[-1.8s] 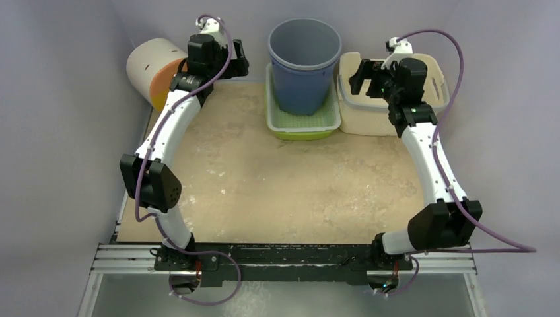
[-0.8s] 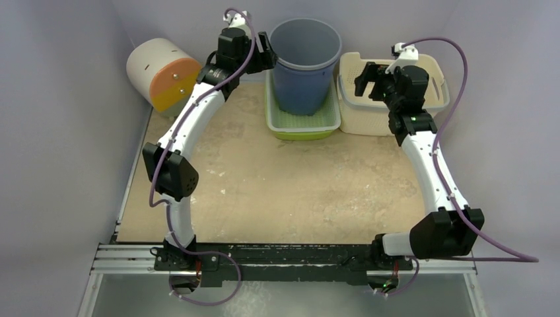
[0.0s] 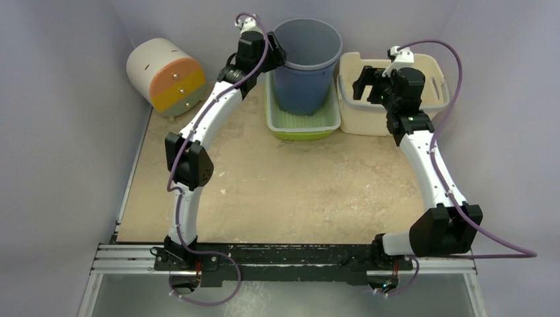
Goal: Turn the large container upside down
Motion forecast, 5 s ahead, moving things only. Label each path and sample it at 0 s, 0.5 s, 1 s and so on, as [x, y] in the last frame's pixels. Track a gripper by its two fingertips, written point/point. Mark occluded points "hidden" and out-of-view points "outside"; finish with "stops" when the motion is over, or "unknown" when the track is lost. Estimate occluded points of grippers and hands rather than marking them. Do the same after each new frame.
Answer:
large grey bucket: [305, 60] [308, 59] [311, 62] [309, 54] [292, 31] [299, 27] [308, 47] [304, 60] stops
robot's left gripper: [273, 59]/[286, 54] [275, 53]/[282, 50] [280, 45]/[282, 44] [279, 34]/[281, 33] outside outside outside [248, 16]/[257, 6] [246, 57]/[256, 50] [256, 51]/[266, 44] [265, 45]/[274, 39]
robot's right gripper: [355, 83]/[381, 84] [353, 86]/[379, 87] [353, 88]/[379, 89] [353, 89]/[378, 90] [352, 91]/[378, 92] [353, 92]/[378, 94] [352, 95]/[377, 97] [352, 92]/[377, 94] [351, 85]/[376, 87] [348, 88]/[373, 89] [347, 88]/[372, 89]

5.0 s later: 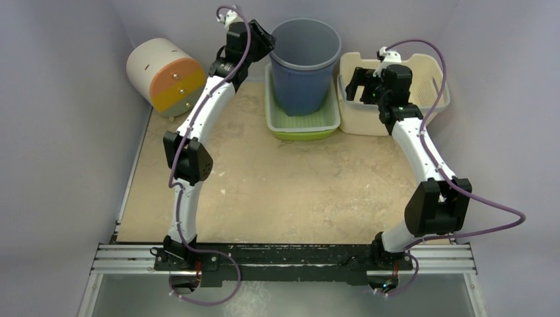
large grey bucket: [304, 60] [304, 60] [307, 61] [306, 53] [305, 52] [304, 55] [307, 55] [310, 56] [311, 54] [307, 43] [295, 48]
robot's left gripper: [266, 46]/[275, 39] [270, 50]/[275, 47] [271, 47]/[272, 46] [272, 34]/[273, 33] [268, 35]/[270, 34] [268, 39]/[270, 38] [268, 41]/[270, 40] [267, 45]/[275, 41] [225, 43]/[238, 34] [208, 66]/[222, 55] [201, 65]/[215, 55]
robot's right gripper: [347, 88]/[372, 89] [347, 88]/[372, 89] [347, 88]/[372, 89] [347, 86]/[372, 87] [342, 43]/[364, 48] [335, 49]/[351, 56] [331, 50]/[340, 54] [338, 50]/[340, 51] [339, 38]/[340, 38] [344, 10]/[346, 10] [342, 2]/[343, 1]

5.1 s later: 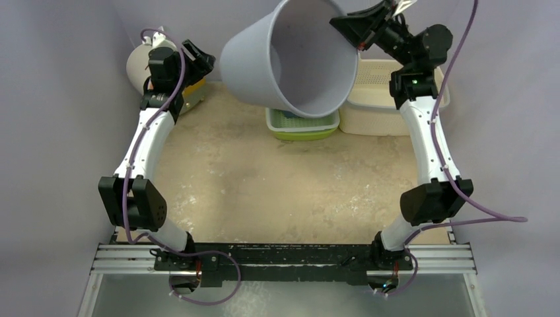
large grey bucket: [292, 58] [267, 81] [248, 100] [231, 109] [227, 125] [228, 132] [228, 132] [226, 132] [230, 132] [237, 131] [237, 131]
robot's left gripper: [198, 67]/[212, 57] [166, 75]/[181, 63] [162, 78]/[177, 66] [164, 81]/[178, 69] [167, 86]/[181, 74] [168, 89]/[181, 77] [169, 91]/[182, 79] [173, 94]/[185, 83] stops
robot's right gripper: [333, 17]/[334, 16] [292, 46]/[293, 45] [269, 69]/[271, 68] [256, 80]/[258, 79] [252, 95]/[254, 94] [251, 111]/[252, 109] [254, 135]/[255, 133] [259, 140]/[260, 139] [255, 148]/[266, 133] [238, 120]/[254, 102] [237, 125]/[251, 117]

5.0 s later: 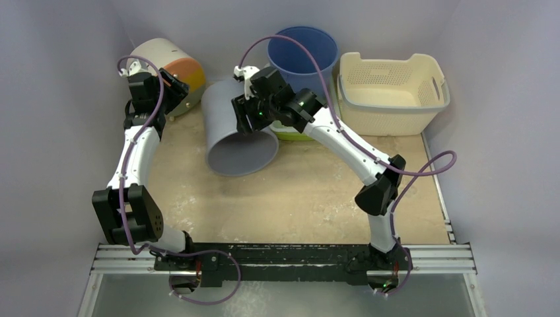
large grey bucket: [237, 130] [235, 131] [236, 131] [239, 130] [236, 130] [235, 130] [237, 130] [236, 127] [239, 132] [249, 145] [258, 141]
robot's left gripper: [176, 97]/[187, 86] [180, 100]/[190, 89] [183, 104]/[194, 93] [185, 108]/[196, 98] stops
robot's right gripper: [238, 128]/[251, 121] [235, 132]/[250, 128] [229, 143]/[244, 145] [225, 125]/[237, 131] [218, 125]/[230, 132] [220, 138]/[232, 146] [217, 135]/[228, 144] [223, 130]/[231, 135] [239, 141]/[239, 141] [264, 158]/[264, 158] [282, 171]/[282, 172]

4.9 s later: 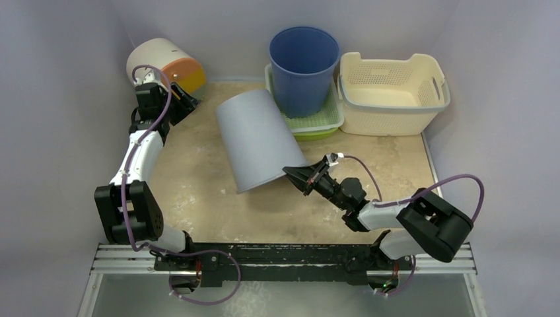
large grey bucket: [259, 141] [249, 140] [225, 141] [210, 140] [206, 141] [184, 145] [169, 149] [165, 150] stops
robot's left gripper: [187, 111]/[198, 102] [186, 112]/[198, 103] [180, 108]/[193, 99] [159, 58]/[173, 47] [165, 53]/[177, 43] [160, 49]/[173, 39] [164, 57]/[176, 47] [168, 59]/[179, 49] [180, 64]/[191, 54] [186, 73]/[197, 64] [191, 79]/[203, 70]
robot's right gripper: [283, 171]/[282, 171] [277, 185]/[277, 185] [261, 175]/[261, 176] [247, 164]/[260, 167] [248, 134]/[264, 134] [214, 147]/[228, 144] [193, 152]/[203, 147] [194, 164]/[200, 159] [210, 133]/[222, 124] [256, 79]/[274, 69] [265, 82]/[282, 70]

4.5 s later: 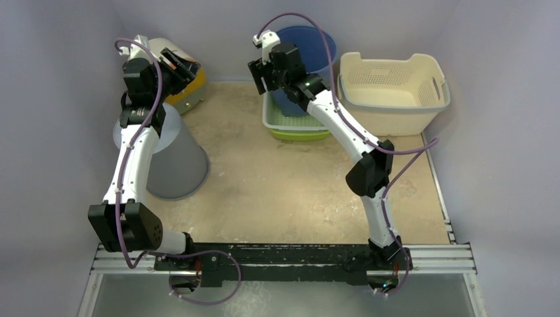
large grey bucket: [164, 150] [164, 150] [164, 150] [164, 150] [164, 150] [153, 156] [149, 158] stops
blue bucket: [301, 67] [302, 67] [303, 67] [306, 67] [314, 68] [298, 67] [261, 123] [251, 144] [242, 157] [236, 173] [238, 162]
robot's left gripper: [187, 74]/[198, 64] [191, 79]/[203, 70] [192, 82]/[204, 74] [193, 86]/[205, 77] [193, 93]/[206, 85] [185, 106]/[198, 97] [180, 107]/[193, 98] stops
robot's right gripper: [256, 81]/[274, 71] [265, 81]/[283, 69] [285, 68]/[304, 57] [285, 66]/[286, 66] [290, 62]/[290, 61] [290, 49]/[291, 49] [263, 100]/[263, 99] [256, 126]/[257, 126] [260, 153]/[260, 153] [271, 178]/[273, 178] [273, 150]/[279, 149]

